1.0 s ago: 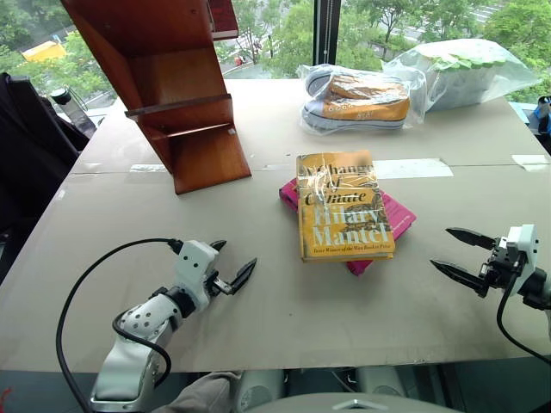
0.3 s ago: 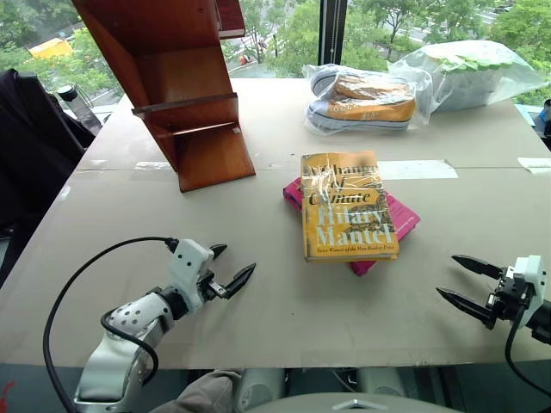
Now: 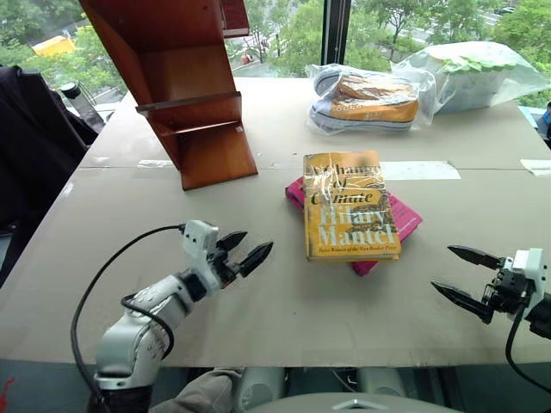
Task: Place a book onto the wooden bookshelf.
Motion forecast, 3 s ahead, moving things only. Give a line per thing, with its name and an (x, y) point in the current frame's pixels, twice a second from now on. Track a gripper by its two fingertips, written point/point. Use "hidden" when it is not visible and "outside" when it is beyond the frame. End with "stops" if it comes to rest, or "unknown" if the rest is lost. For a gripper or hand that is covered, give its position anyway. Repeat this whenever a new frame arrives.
yellow plastic-wrapped book: (347, 205) (347, 205) (346, 190) (316, 62) (226, 42) (201, 79) (207, 77)
left gripper: (248, 231)/(274, 242) (309, 226)/(315, 219) (321, 228)/(326, 221) (270, 111)/(280, 116) (182, 48)/(189, 65) (165, 75)/(170, 92) (158, 73)/(161, 91)
right gripper: (447, 247)/(430, 281) (461, 237)/(443, 279) (461, 224)/(443, 266) (458, 165)/(440, 201) (455, 124)/(450, 157) (452, 126)/(447, 157) (448, 130)/(443, 161)

